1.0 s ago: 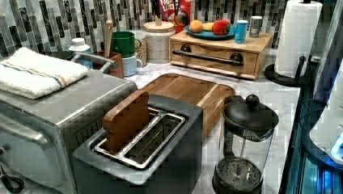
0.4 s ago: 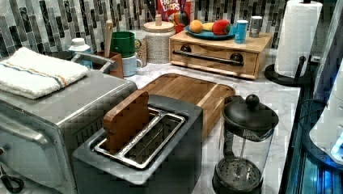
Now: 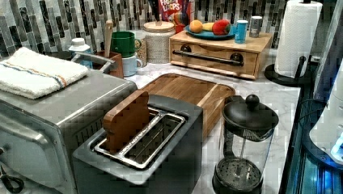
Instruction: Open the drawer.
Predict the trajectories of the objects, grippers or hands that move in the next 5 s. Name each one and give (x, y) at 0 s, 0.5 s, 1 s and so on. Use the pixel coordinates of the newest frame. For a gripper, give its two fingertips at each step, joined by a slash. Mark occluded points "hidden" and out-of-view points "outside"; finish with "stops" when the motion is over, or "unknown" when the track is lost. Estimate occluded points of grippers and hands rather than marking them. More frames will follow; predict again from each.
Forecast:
black robot gripper: (159, 25)/(183, 18) (177, 30)/(195, 22) (192, 34)/(204, 26) (196, 33)/(205, 25) (196, 31)/(205, 23) (201, 48)/(210, 40) (205, 65)/(212, 56) (207, 74)/(214, 64) (206, 75)/(215, 66) (202, 74)/(214, 65) (194, 75)/(208, 66)

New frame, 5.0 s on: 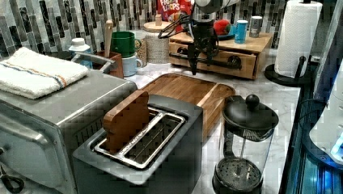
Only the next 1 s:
wooden drawer with black handle: (214, 58) (208, 64) (202, 69)
black robot gripper: (194, 75)/(208, 66) (179, 84)/(193, 75) (168, 94)/(184, 83)

